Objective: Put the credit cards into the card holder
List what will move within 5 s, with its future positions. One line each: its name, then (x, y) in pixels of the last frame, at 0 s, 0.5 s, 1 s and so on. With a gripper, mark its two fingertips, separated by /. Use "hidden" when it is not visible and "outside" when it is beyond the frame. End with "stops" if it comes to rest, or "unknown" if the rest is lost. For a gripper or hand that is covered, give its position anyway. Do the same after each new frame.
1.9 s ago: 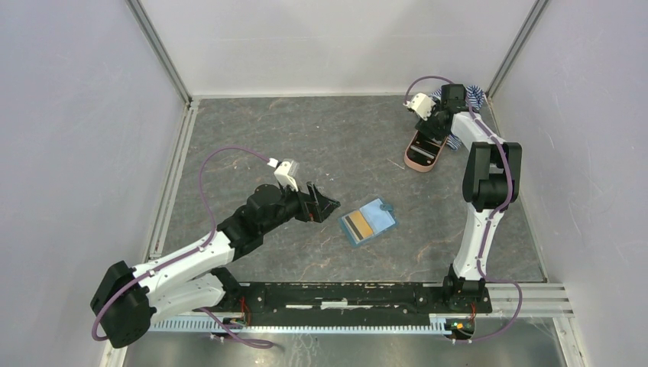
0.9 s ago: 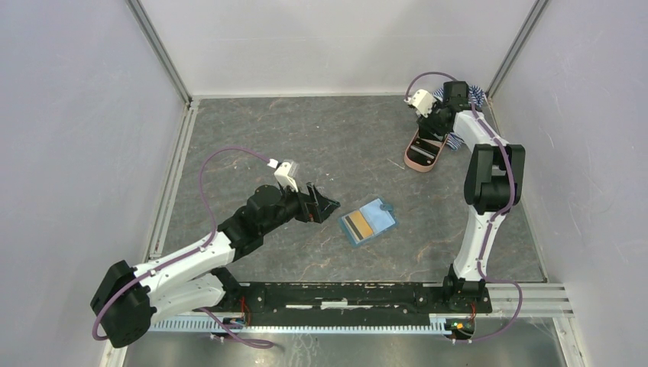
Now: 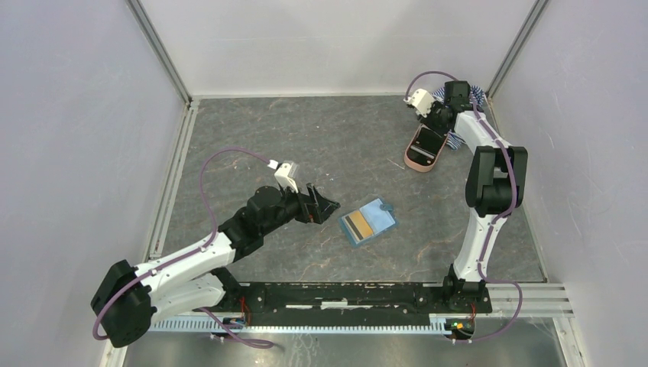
black credit card: (429, 141) (429, 141) (430, 138) (430, 137) (430, 136) (430, 135) (430, 135) (429, 135) (422, 137) (413, 140) (404, 142)
robot's left gripper: (318, 200)/(337, 203) (318, 201)/(337, 204) (318, 201)/(338, 204) (318, 201)/(338, 204) (319, 201)/(338, 204) (320, 202)/(339, 205) (328, 201)/(345, 203) (337, 201)/(353, 202) (350, 189)/(364, 190) (364, 169)/(375, 168) (382, 153)/(387, 150)
robot's right gripper: (435, 129)/(439, 124) (434, 132)/(439, 124) (435, 132)/(438, 128) (437, 128)/(438, 127) (435, 128)/(435, 128) (440, 128)/(440, 128) (437, 129)/(437, 129) (437, 131)/(437, 131) (437, 122)/(437, 122) (427, 123)/(427, 123) (415, 138)/(415, 138)

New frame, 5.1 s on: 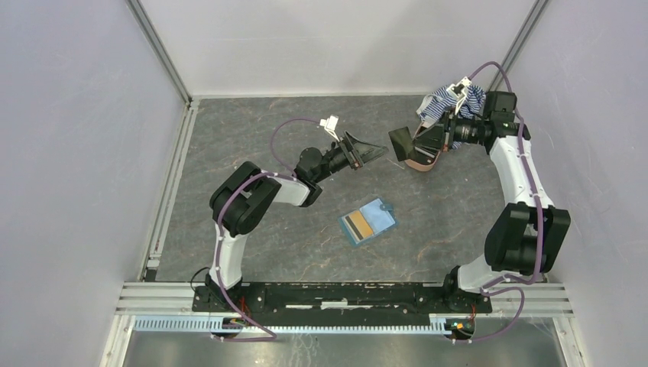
black credit card: (402, 143) (394, 149) (391, 153) (381, 175) (371, 197) (361, 219) (359, 236) (361, 237) (362, 232) (362, 228) (362, 226)
robot's left gripper: (383, 151)/(388, 148) (388, 150)/(388, 148) (389, 152)/(389, 152) (372, 173)/(372, 173) (359, 199)/(359, 199) (357, 217)/(357, 217) (357, 234)/(357, 234) (358, 234)/(358, 234) (359, 230)/(359, 230) (358, 225)/(358, 225) (359, 223)/(359, 223)
robot's right gripper: (412, 140)/(412, 140) (404, 146)/(404, 146) (401, 148)/(401, 148) (400, 163)/(403, 156) (403, 189)/(408, 183) (401, 195)/(406, 189) (397, 203)/(402, 198) (394, 207)/(399, 202) stops

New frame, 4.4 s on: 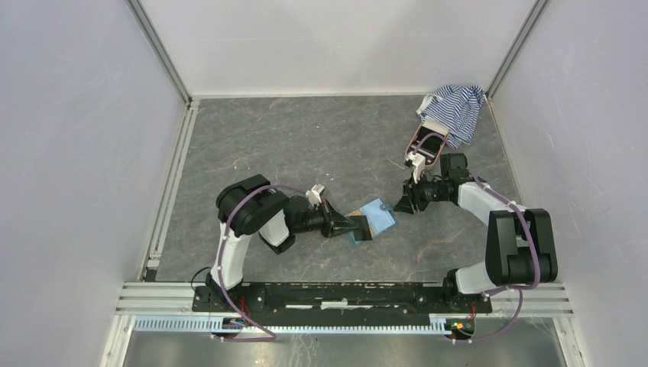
robot's left gripper: (358, 226)/(358, 226) (359, 223)/(359, 223) (356, 226)/(356, 226) (357, 225)/(357, 225) (357, 225)/(357, 225) (361, 218)/(361, 218) (358, 217)/(358, 217) (360, 216)/(360, 216) (360, 216)/(360, 216) (362, 216)/(362, 216) (365, 216)/(366, 214)

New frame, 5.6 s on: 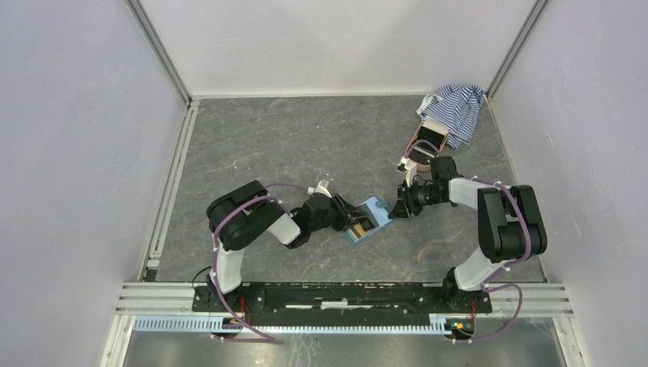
robot's right gripper: (389, 215)/(391, 213) (389, 216)/(391, 213) (389, 216)/(391, 213) (388, 211)/(393, 206) (369, 222)/(369, 222) (359, 229)/(359, 229) (357, 229)/(357, 229) (360, 224)/(360, 224) (363, 221)/(363, 221) (367, 218)/(367, 218) (370, 210)/(370, 210)

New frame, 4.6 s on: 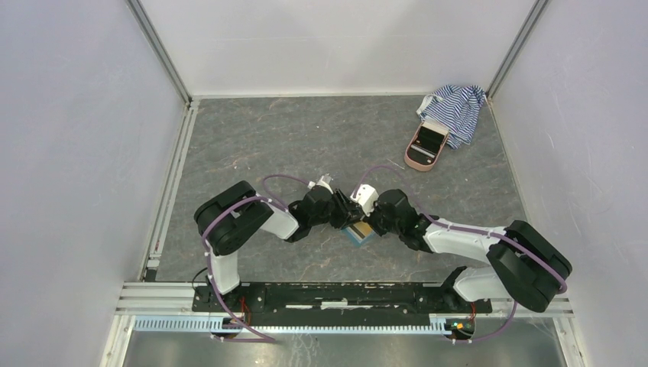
robot's left gripper: (362, 218)/(367, 214) (361, 217)/(365, 213) (354, 205)/(359, 202) (312, 202)/(326, 200) (320, 216)/(333, 212) (334, 219)/(346, 214) (341, 223)/(354, 218) (346, 224)/(359, 219) stops
robot's right gripper: (368, 217)/(368, 217) (371, 209)/(371, 209) (374, 209)/(376, 205) (378, 214)/(380, 208) (380, 213)/(383, 207) (383, 212)/(387, 207) stops

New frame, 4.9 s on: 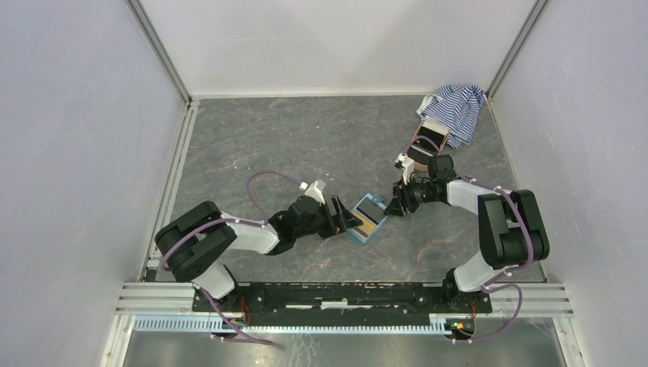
robot's left gripper: (346, 228)/(361, 222) (345, 221)/(361, 215) (349, 219)/(365, 214) (359, 215)/(374, 209) (360, 216)/(371, 211) stops

